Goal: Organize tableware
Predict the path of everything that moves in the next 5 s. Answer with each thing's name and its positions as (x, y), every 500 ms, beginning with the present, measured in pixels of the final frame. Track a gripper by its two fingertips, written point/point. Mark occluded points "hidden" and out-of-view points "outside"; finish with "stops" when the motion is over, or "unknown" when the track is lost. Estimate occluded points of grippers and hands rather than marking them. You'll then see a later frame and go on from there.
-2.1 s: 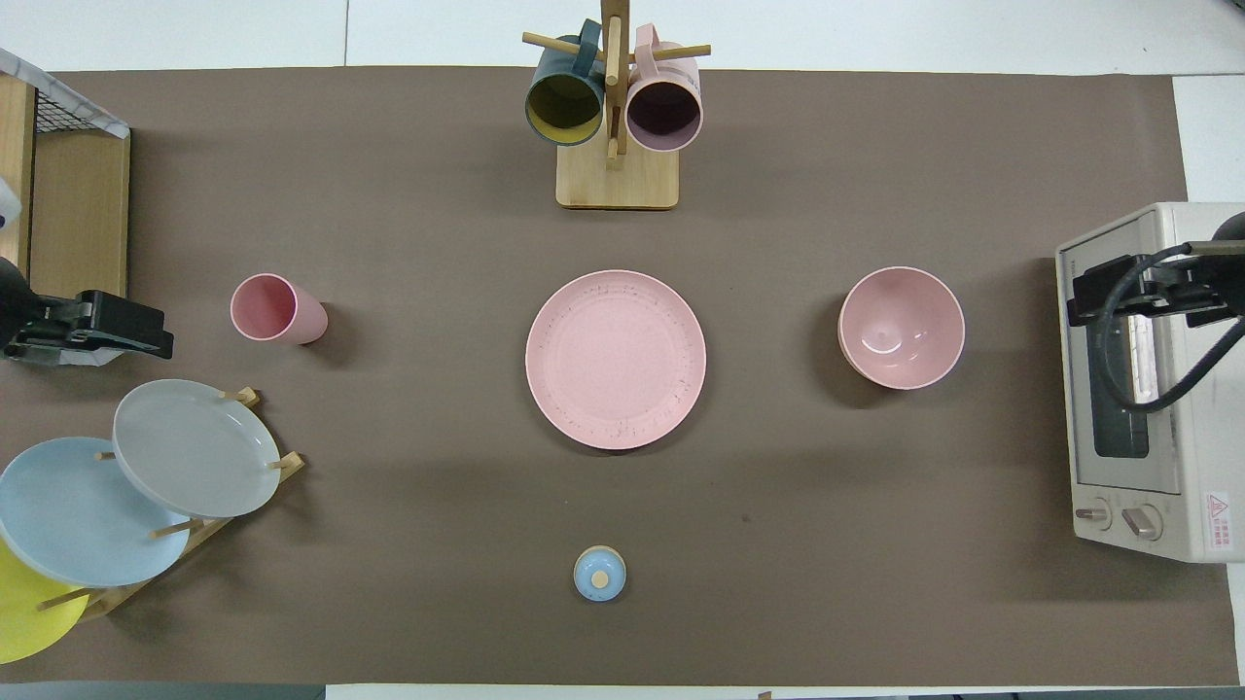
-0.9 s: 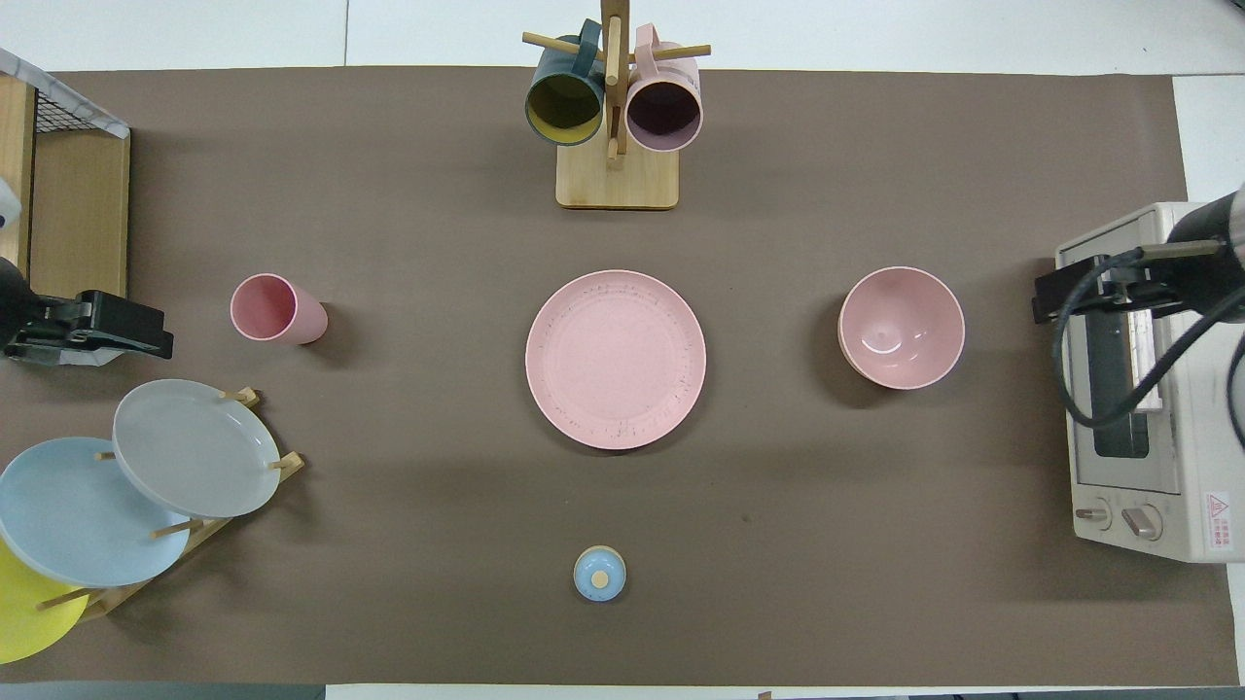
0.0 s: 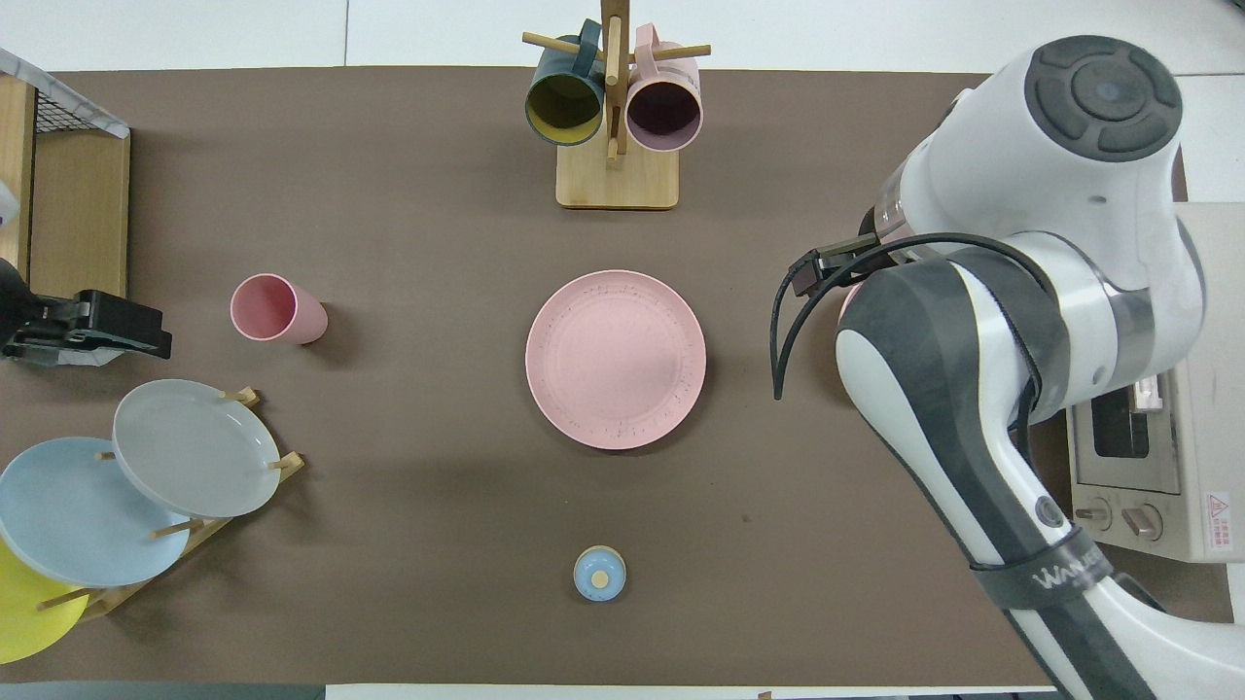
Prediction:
pink bowl: (901, 327) (901, 327) (901, 327) (897, 327) (863, 325) hidden (647, 345) (628, 338) stops
robot's left gripper: (158, 344)/(52, 351) (158, 344)/(52, 351) (158, 344)/(52, 351) (158, 344)/(52, 351) (158, 342)/(52, 350) (208, 302)/(113, 308) (321, 295)/(246, 306) (328, 301)/(258, 313) (331, 306)/(269, 316) (309, 315)/(304, 316) (294, 298)/(290, 298)
robot's right gripper: (896, 267)/(810, 287) (880, 302)/(808, 316) (870, 325)/(811, 334) (846, 341)/(822, 346) (819, 336)/(816, 337) (661, 333)/(658, 333) (575, 364)/(572, 364) (566, 345)/(563, 345) (563, 355)/(561, 355) (565, 356)/(561, 357) (603, 340)/(551, 346)

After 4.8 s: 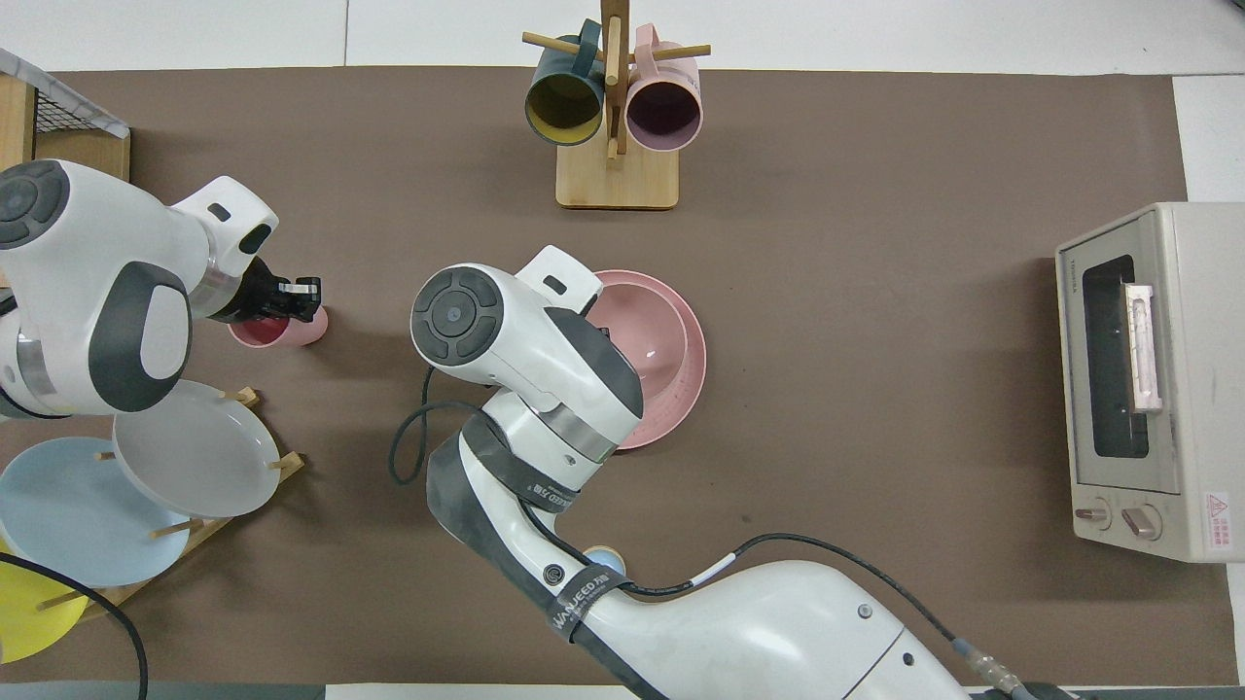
pink cup: (278, 313) (322, 305) (365, 298) hidden hidden hidden hidden hidden (628, 340) stops
robot's left gripper: (306, 310)/(301, 311) (278, 286)/(273, 286) (412, 289)/(407, 290) (597, 326)/(592, 327) (654, 337)/(650, 338) (662, 338)/(658, 340) (662, 329)/(657, 331) (661, 332)/(655, 334) (674, 316)/(617, 336) (528, 263)/(436, 295) (241, 274)/(142, 297)
robot's right gripper: (579, 353)/(547, 358) (654, 302)/(595, 307) (900, 250)/(806, 252) (1140, 280)/(1029, 277) (1169, 308)/(1062, 308) (1193, 319)/(1084, 320) (1201, 322)/(1090, 323) (1205, 321)/(1094, 322) (1228, 325)/(1118, 320) stops

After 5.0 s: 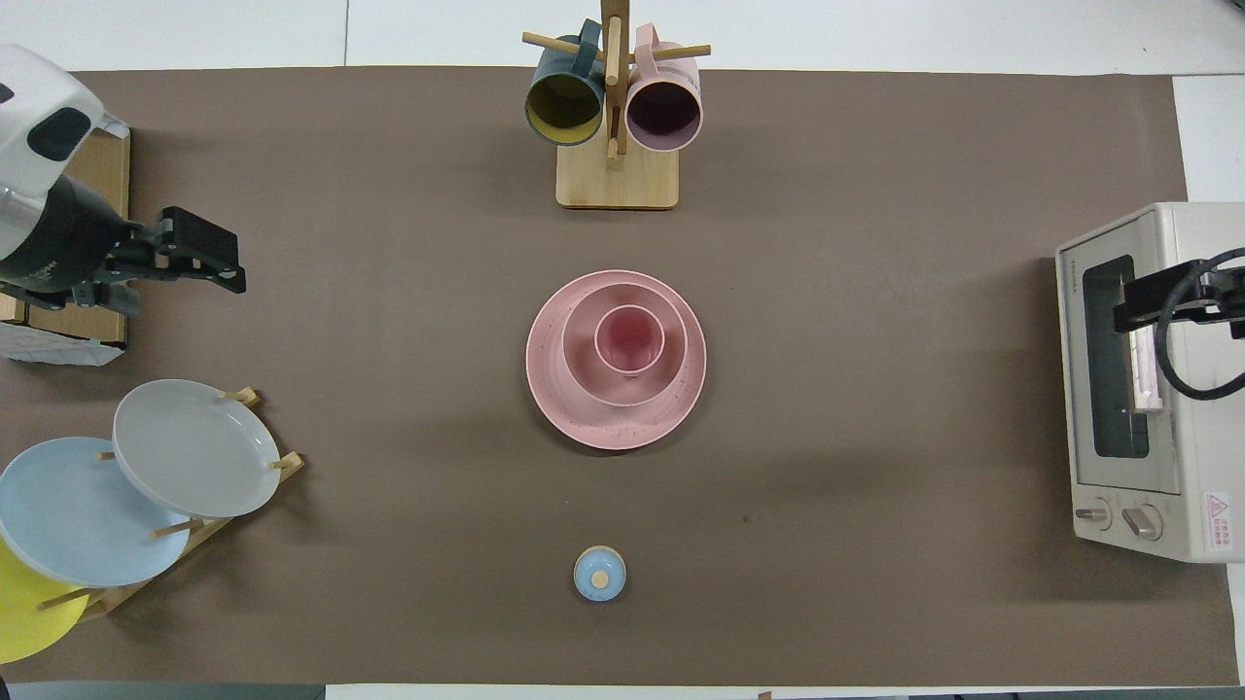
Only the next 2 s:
robot's left gripper: (236, 278)/(136, 300) (235, 314)/(139, 332) (164, 348)/(53, 364) stops

